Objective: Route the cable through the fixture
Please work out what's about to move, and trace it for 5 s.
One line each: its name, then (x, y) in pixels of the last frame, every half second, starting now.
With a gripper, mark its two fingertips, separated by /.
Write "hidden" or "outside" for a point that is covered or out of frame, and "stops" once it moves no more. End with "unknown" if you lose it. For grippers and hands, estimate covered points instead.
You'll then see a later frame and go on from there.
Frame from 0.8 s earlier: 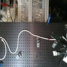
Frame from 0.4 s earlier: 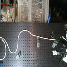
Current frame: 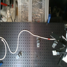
robot gripper: (60, 38)/(59, 40) (59, 39)/(58, 41) (58, 40)/(57, 42) (57, 41)/(55, 43) (56, 41)/(54, 44) (55, 41)/(52, 45) (55, 41)/(52, 44) (55, 41)/(52, 44) (54, 40)/(51, 44) (54, 38)/(51, 42) (54, 36)/(51, 39)

